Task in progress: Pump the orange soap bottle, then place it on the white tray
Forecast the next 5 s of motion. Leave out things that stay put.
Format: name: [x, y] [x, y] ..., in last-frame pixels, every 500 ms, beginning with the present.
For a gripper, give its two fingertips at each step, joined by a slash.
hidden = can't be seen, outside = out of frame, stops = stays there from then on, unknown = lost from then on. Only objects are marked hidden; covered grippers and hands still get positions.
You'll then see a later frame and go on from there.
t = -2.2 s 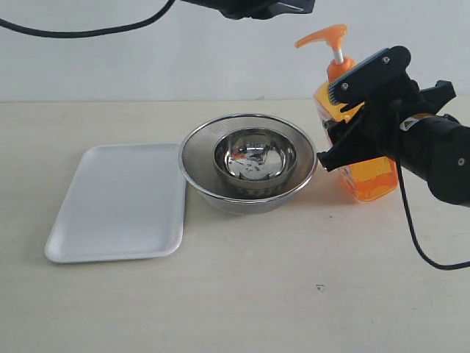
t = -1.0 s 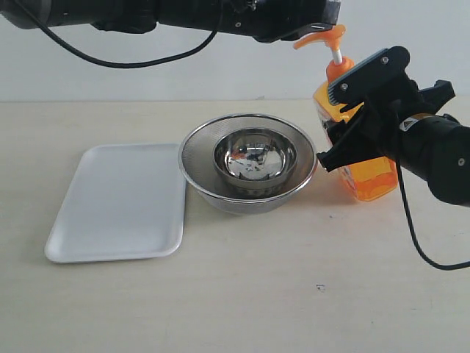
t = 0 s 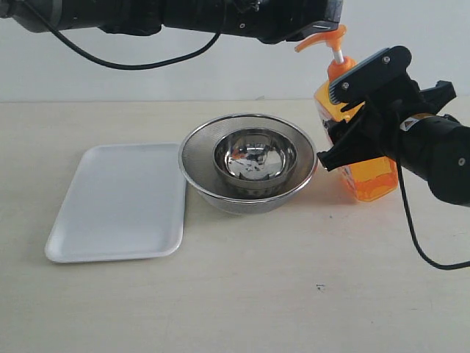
robot's left gripper: [336, 30]/[339, 30] [344, 37]/[347, 37] [343, 43]/[346, 43] [343, 44]/[346, 44] [340, 31]/[343, 31] [333, 12]/[336, 12] [330, 24]/[334, 24] [331, 33]/[334, 34] [331, 36]/[333, 37] [335, 27]/[338, 28] outside

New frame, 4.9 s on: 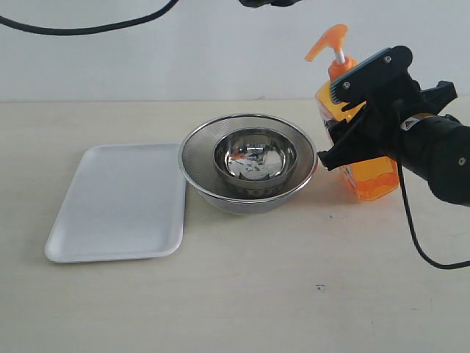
robot's left gripper: outside [254, 14]/[258, 14] [150, 87]/[153, 89] [110, 160]/[113, 163] [59, 222]/[61, 225] outside outside outside stops
robot's right gripper: [334, 124]/[375, 99] [333, 123]/[375, 99] [333, 120]/[377, 100] [336, 118]/[381, 102] [336, 117]/[381, 103] [336, 117]/[381, 103] [336, 117]/[382, 103] [336, 117]/[382, 104] [337, 117]/[383, 104] [342, 114]/[389, 110] [343, 112]/[390, 108]

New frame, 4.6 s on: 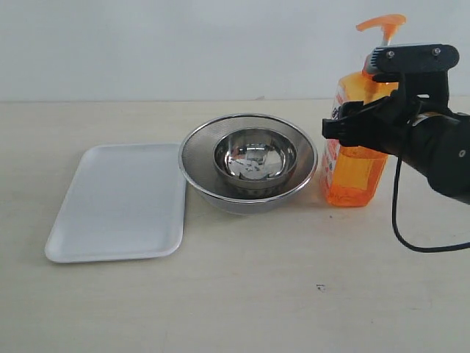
orange soap pump bottle: [362, 124] [362, 124] [365, 121] [360, 105] [350, 86] [328, 71] [298, 59] [268, 47] [190, 54] [109, 64] [94, 92]
metal mesh strainer bowl: [248, 163] [248, 163] [248, 163] [247, 163] [240, 163] [237, 163] stops
small shiny steel bowl: [255, 161] [255, 161] [255, 161] [254, 161] [247, 161] [244, 161] stops
robot's right gripper: [343, 113]/[390, 110] [343, 111]/[391, 107] [345, 102]/[394, 99] [339, 90]/[388, 86] [332, 63]/[381, 58] [330, 30]/[382, 24] [320, 6]/outside outside outside [61, 17]/[120, 4] [51, 64]/[104, 49]

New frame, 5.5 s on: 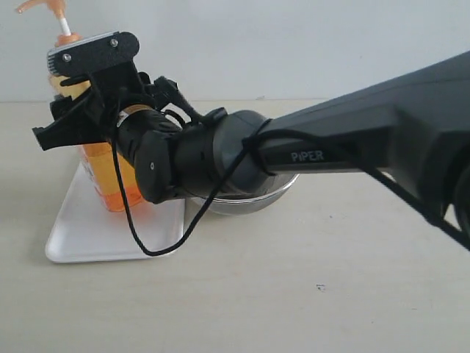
orange soap pump bottle: [98, 115] [98, 121] [98, 126] [96, 127] [101, 133] [112, 129] stops
robot's right gripper: [66, 101]/[113, 84] [69, 116]/[115, 99] [68, 118]/[113, 100] [63, 123]/[113, 102] [69, 115]/[119, 100] [86, 103]/[138, 97] [70, 106]/[122, 95] [81, 102]/[131, 91] [87, 92]/[138, 87] [84, 95]/[134, 88] [61, 79]/[136, 66]

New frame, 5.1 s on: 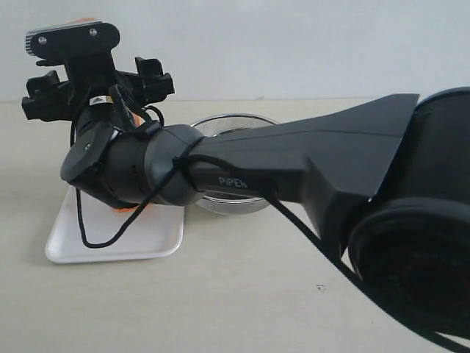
orange soap pump bottle: [114, 129] [114, 129] [114, 129] [114, 129] [114, 129] [114, 129] [114, 129] [114, 129] [114, 129] [107, 121] [105, 123]
robot's left gripper: outside outside outside outside outside outside outside [75, 143]/[79, 143] [130, 149]/[183, 156] [117, 123]/[179, 122] [106, 151]/[170, 147]
robot's right gripper: [62, 78]/[138, 66] [95, 38]/[122, 36] [108, 21]/[108, 21] [174, 2]/[175, 2] [264, 106]/[264, 105] [338, 153]/[338, 153] [336, 153]/[336, 152] [349, 140]/[349, 140] [350, 144]/[350, 144] [342, 145]/[342, 145] [336, 144]/[336, 144]

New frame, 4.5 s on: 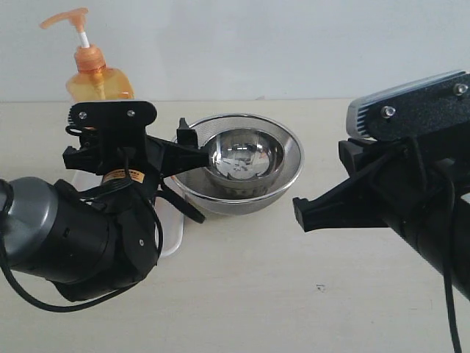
orange soap pump bottle: [107, 121] [105, 123] [104, 125] [104, 125] [104, 125] [104, 125] [104, 125] [106, 124] [107, 123] [101, 128] [101, 129]
robot's left gripper: [117, 123]/[179, 122] [106, 151]/[170, 147] [98, 163]/[166, 160] [73, 178]/[153, 170] [62, 154]/[141, 145] [60, 128]/[137, 121] [54, 118]/[127, 111] [68, 115]/[123, 112] [74, 110]/[128, 113] [67, 123]/[122, 126] [66, 124]/[121, 128]
robot's right gripper: [342, 145]/[342, 145] [336, 144]/[336, 144] [330, 148]/[330, 148] [326, 148]/[326, 148] [323, 150]/[323, 150] [321, 150]/[321, 150] [317, 154]/[317, 154] stops

